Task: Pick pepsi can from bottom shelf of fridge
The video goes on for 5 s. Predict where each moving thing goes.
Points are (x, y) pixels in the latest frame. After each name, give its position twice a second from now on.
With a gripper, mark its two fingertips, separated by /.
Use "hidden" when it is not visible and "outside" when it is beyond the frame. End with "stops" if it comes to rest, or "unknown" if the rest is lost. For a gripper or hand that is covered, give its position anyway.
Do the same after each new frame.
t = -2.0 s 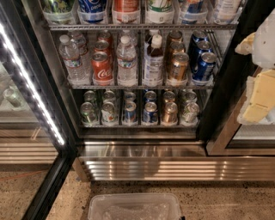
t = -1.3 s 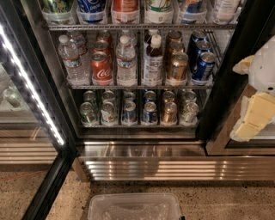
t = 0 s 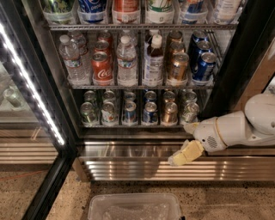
robot gripper: (169, 162)/(184, 127) (161, 161)/(175, 128) (153, 150)/(170, 122) (149, 141)/(169, 117) (147, 139)/(168, 116) (141, 133)/(164, 113) (137, 128)/(162, 112) (134, 128)/(160, 112) (134, 125)/(158, 112) (136, 123)/(155, 112) (134, 125)/(156, 111)

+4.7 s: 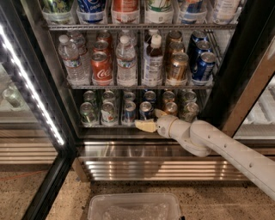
blue pepsi can: (147, 113) (147, 113) (148, 113) (148, 113) (149, 113) (149, 113) (149, 112) (150, 108) (151, 107) (154, 105) (154, 103)
blue pepsi can: (150, 101) (150, 101) (150, 101) (150, 101) (150, 101) (150, 101) (150, 101) (150, 100) (150, 103) (149, 108) (148, 110)
robot gripper: (135, 123)/(155, 111) (133, 125)/(156, 111) (135, 124)/(157, 111) (138, 121)/(157, 111) (141, 118)/(157, 111) (141, 117)/(157, 111) (141, 116)/(158, 110) (142, 113)/(159, 107) (144, 110)/(161, 105) (148, 107)/(164, 102) (147, 105)/(165, 100)

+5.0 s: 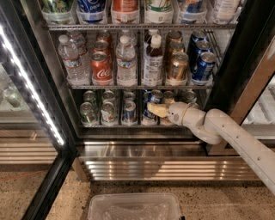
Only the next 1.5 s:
blue pepsi can: (154, 103) (155, 104) (156, 106) (158, 107)

